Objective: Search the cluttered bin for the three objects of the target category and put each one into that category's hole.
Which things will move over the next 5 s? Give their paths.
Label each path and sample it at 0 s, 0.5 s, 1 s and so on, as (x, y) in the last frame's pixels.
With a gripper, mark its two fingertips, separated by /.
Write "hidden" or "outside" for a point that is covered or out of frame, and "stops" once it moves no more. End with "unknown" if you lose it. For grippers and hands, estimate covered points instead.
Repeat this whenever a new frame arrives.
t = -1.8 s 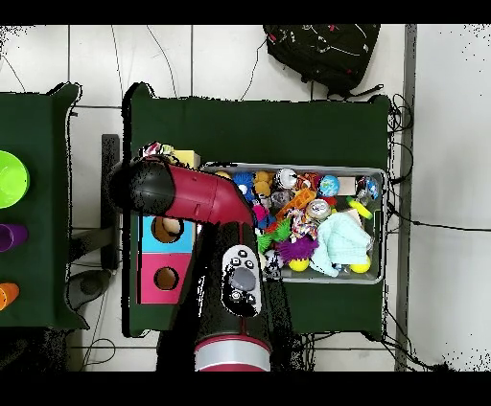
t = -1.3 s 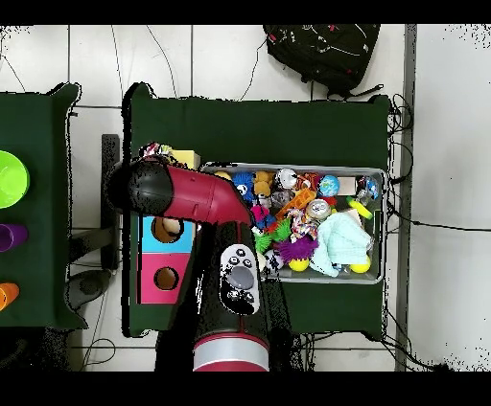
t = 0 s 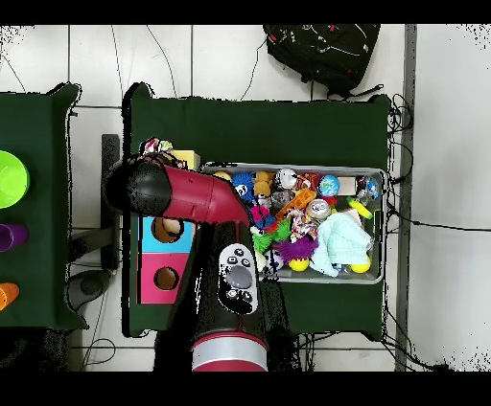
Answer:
crumpled polka-dot wrapper: (156, 153) (155, 152) (153, 153) (150, 153) (145, 158) (135, 170) (137, 171) (140, 173) (147, 179) (156, 178) (160, 175)
gripper: (163, 162)/(163, 162) (162, 161)/(162, 161) (159, 162)/(159, 162) (154, 162)/(154, 162) (149, 167)/(149, 167) (141, 180)/(141, 180) (144, 182)/(144, 182) (147, 181)/(147, 181) (155, 186)/(155, 186) (162, 187)/(162, 187) (168, 184)/(168, 184)

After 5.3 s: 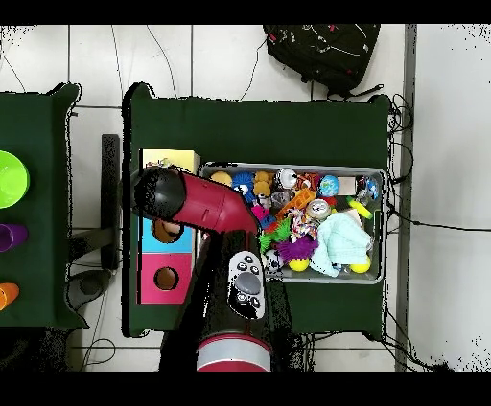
crumpled polka-dot wrapper: (161, 173) (163, 169) (164, 165) (162, 163) (160, 159) (161, 157) (161, 155) hidden hidden hidden hidden
gripper: (170, 183)/(170, 183) (173, 178)/(173, 178) (176, 172)/(176, 172) (174, 170)/(181, 171) (170, 168)/(186, 171) (170, 165)/(186, 167) (169, 163)/(185, 166) (166, 163)/(183, 166) (164, 157)/(181, 160) (163, 152)/(181, 154) (168, 136)/(169, 136)

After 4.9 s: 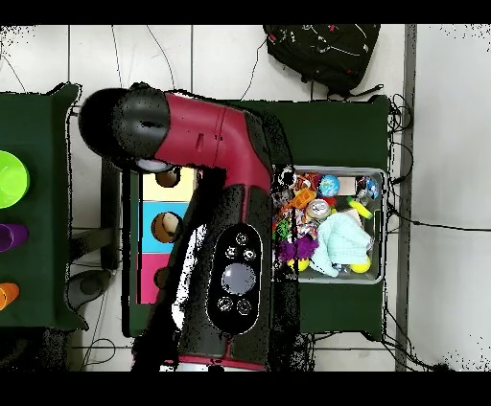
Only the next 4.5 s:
gripper: (164, 141)/(175, 142) (166, 116)/(166, 116) (166, 98)/(166, 98) (169, 102)/(169, 102) (174, 103)/(174, 103) (179, 96)/(179, 96) (180, 93)/(180, 93) (181, 101)/(181, 101) (183, 106)/(183, 106) (182, 111)/(182, 111)

